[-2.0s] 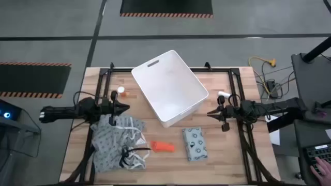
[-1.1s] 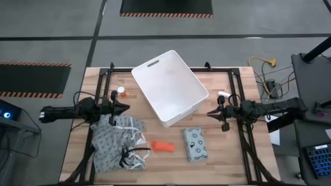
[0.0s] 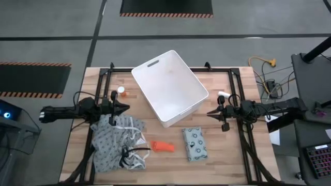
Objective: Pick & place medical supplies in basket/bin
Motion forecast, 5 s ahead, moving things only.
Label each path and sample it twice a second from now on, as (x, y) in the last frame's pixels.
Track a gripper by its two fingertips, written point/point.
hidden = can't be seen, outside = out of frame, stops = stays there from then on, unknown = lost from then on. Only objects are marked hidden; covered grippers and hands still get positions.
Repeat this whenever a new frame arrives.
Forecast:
robot's right gripper: (207, 115)/(207, 114) (207, 113)/(207, 112) (208, 118)/(208, 117) (208, 101)/(208, 101) (210, 97)/(210, 96) (201, 107)/(201, 103) (190, 129)/(190, 125) (181, 142)/(182, 138) (177, 145)/(180, 139) (179, 144)/(184, 139) (183, 150)/(189, 146)

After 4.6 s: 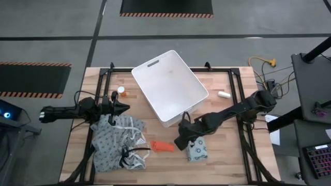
robot's right gripper: (180, 144)/(185, 140) (184, 149)/(190, 145) (186, 149)/(192, 145) (187, 151)/(192, 147) (188, 151)/(193, 147) (189, 148)/(193, 146) (192, 146)/(192, 146) (190, 147)/(190, 147) (188, 147)/(188, 147) (185, 148)/(185, 148) (181, 149)/(181, 149)

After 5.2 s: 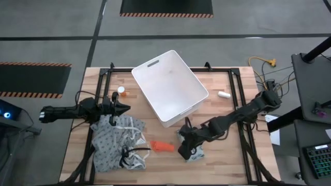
folded patterned cloth: (190, 145) (190, 145) (190, 145) (190, 145) (190, 146) (189, 147) (188, 148) (187, 143) (165, 138) (160, 96) (174, 69)
robot's right gripper: (180, 148)/(180, 148) (183, 146)/(184, 145) (182, 153)/(188, 147) (180, 152)/(186, 146) (181, 155)/(187, 150) (184, 154)/(187, 151) (188, 155)/(188, 155) (185, 150)/(185, 150) (171, 150)/(171, 150) (160, 108)/(160, 108) (170, 76)/(170, 76)

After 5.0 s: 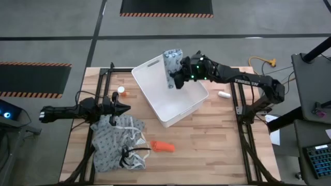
folded patterned cloth: (174, 69) (167, 72) (170, 78) (174, 85) (175, 85) (170, 88) (167, 90) stops
robot's right gripper: (170, 76)/(170, 76) (165, 78)/(165, 78) (166, 85)/(166, 85) (167, 89)/(167, 89) (168, 89)/(170, 88) (164, 87)/(170, 82) (165, 80)/(171, 74) (193, 63)/(198, 55) (210, 69)/(215, 61) (220, 87)/(224, 81) (223, 99)/(227, 92)

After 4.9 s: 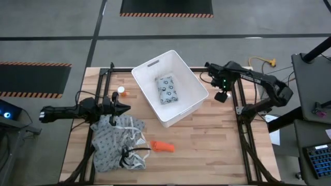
white gauze roll: (224, 95) (224, 94) (224, 94) (224, 94) hidden (206, 58) (194, 67) (182, 75) (175, 80) stops
robot's right gripper: (223, 98)/(226, 91) (221, 97)/(225, 91) (223, 99)/(226, 94) (224, 95)/(225, 93) (218, 78)/(220, 77) (203, 59)/(204, 58) (185, 71)/(186, 69) (176, 75)/(181, 69) (178, 106)/(179, 95) (173, 144)/(172, 134) (167, 151)/(167, 142)

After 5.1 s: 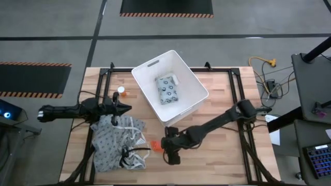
orange bandage roll: (162, 147) (160, 134) (158, 121) (156, 108) (163, 108) (169, 107) (172, 106) stops
robot's left gripper: (131, 108)/(131, 108) (131, 108)/(131, 108) (131, 108)/(131, 108) (131, 108)/(131, 108) (131, 108)/(131, 108) (131, 108)/(131, 108) (131, 108)/(131, 108) (131, 106)/(131, 106) (115, 90)/(115, 90) (114, 68)/(117, 72) (114, 76)/(120, 78)
robot's right gripper: (166, 152)/(166, 144) (166, 152)/(167, 145) (163, 147)/(162, 144) (157, 110)/(158, 107) (170, 95)/(173, 87) (179, 100)/(179, 91) (209, 102)/(209, 99) (213, 108)/(213, 107) stops

